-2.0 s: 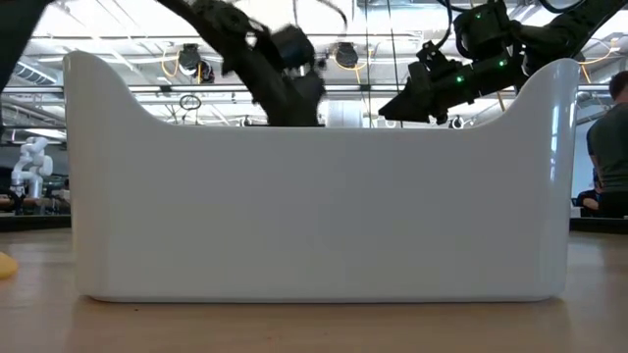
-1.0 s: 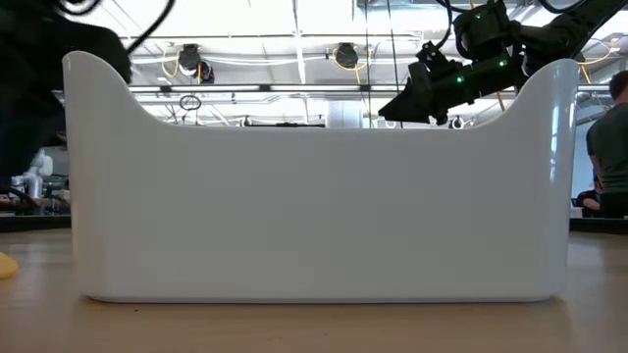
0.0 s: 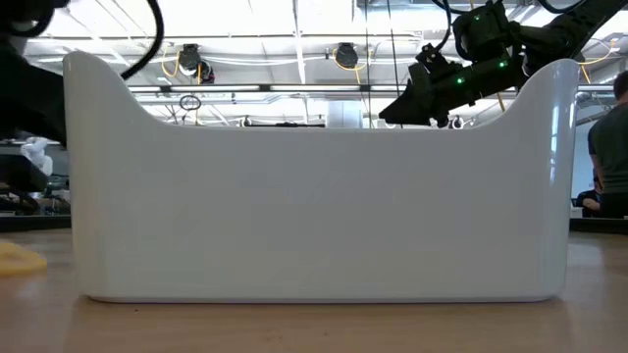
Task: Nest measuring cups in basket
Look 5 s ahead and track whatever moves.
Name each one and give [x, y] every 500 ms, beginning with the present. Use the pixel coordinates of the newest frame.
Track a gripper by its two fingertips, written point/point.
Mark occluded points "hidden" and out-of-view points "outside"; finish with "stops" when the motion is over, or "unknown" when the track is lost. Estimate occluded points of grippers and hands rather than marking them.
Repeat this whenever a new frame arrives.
yellow measuring cup: [14, 260] [161, 154] [239, 126] [276, 128] hidden hidden hidden hidden hidden hidden hidden
robot's left gripper: outside [104, 166]/[104, 166] [237, 129]/[237, 129] [289, 134]/[289, 134] [313, 163]/[313, 163] [312, 185]/[313, 184] [311, 186]/[314, 183] [301, 118]/[302, 113] [281, 66]/[282, 58] [278, 70]/[277, 60] [278, 70]/[277, 61]
robot's right gripper: [379, 115]/[384, 121] [379, 116]/[384, 121] [379, 116]/[384, 121] [379, 116]/[384, 121] [379, 116]/[384, 121] [379, 115]/[384, 121] [379, 115]/[384, 121] [375, 109]/[379, 116] [351, 145]/[355, 147] [345, 194]/[347, 193] [353, 200]/[353, 200]

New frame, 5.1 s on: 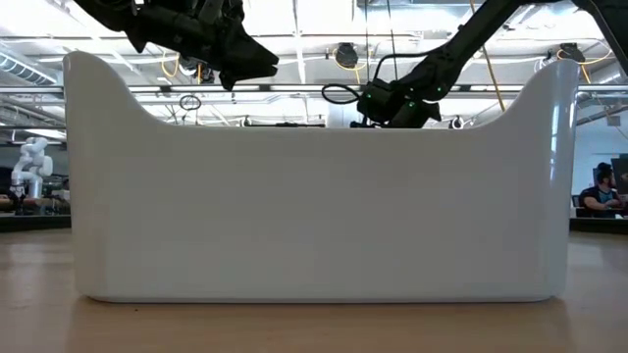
robot's right gripper: [353, 201]/[353, 201] [353, 171]/[354, 171] [361, 195]/[362, 194] [361, 198]/[361, 198] [366, 191]/[365, 191] [352, 152]/[354, 157] [343, 143]/[349, 153] [342, 168]/[347, 176] [341, 194]/[345, 198] [349, 204]/[351, 206] [352, 206]/[352, 205]

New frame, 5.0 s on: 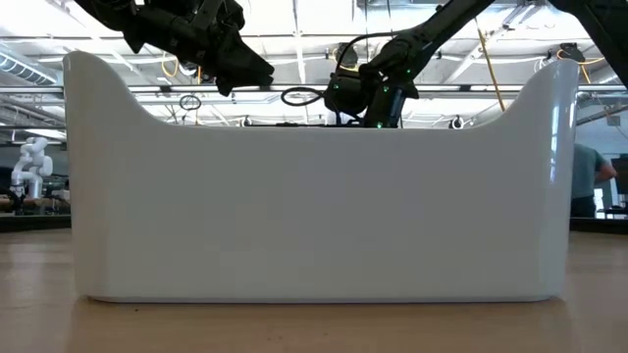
multicolored stack of nested measuring cups: hidden hidden hidden hidden hidden hidden hidden hidden hidden [310, 109] [307, 48]
robot's left gripper: [273, 80]/[272, 71] [273, 80]/[272, 71] [273, 80]/[272, 71] [273, 80]/[272, 71] [273, 80]/[272, 71] [272, 82]/[271, 73] [272, 83]/[270, 74] [270, 86]/[268, 76] [256, 76]/[255, 67] [242, 78]/[242, 69] [244, 79]/[245, 70]
robot's right gripper: [352, 206]/[352, 205] [359, 208]/[358, 208] [357, 206]/[356, 207] [360, 207]/[357, 208] [360, 211]/[356, 212] [356, 211]/[354, 210] [357, 211]/[355, 211] [359, 203]/[357, 203] [357, 179]/[355, 181] [352, 128]/[350, 134] [371, 38]/[365, 57]

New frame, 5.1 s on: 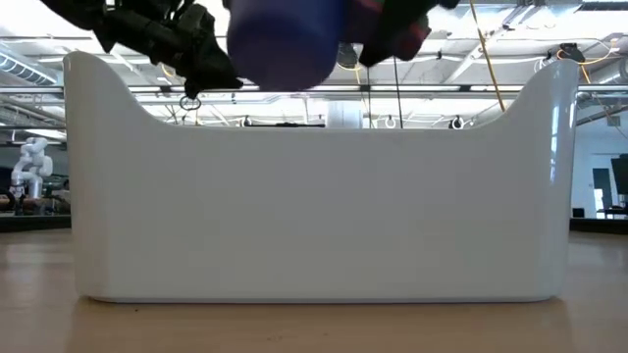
yellow measuring cup: hidden hidden [346, 96] [347, 135] stops
multicolored stack of nested measuring cups: [306, 32] [313, 74] [323, 120] [339, 169] stops
robot's left gripper: [244, 84]/[246, 74] [248, 83]/[250, 71] [250, 74]/[251, 62] [250, 74]/[251, 62] [243, 56]/[244, 43] outside [152, 19]/[146, 4] [169, 67]/[162, 55] [174, 101]/[168, 92] [170, 104]/[169, 103] [171, 104]/[169, 102]
robot's right gripper: [375, 10]/[367, 35] outside/[377, 32] [409, 85]/[394, 114] [424, 63]/[400, 107] outside/[386, 0] outside outside outside/[519, 6] [526, 22]/[524, 25] [513, 61]/[513, 61] [513, 72]/[513, 72]

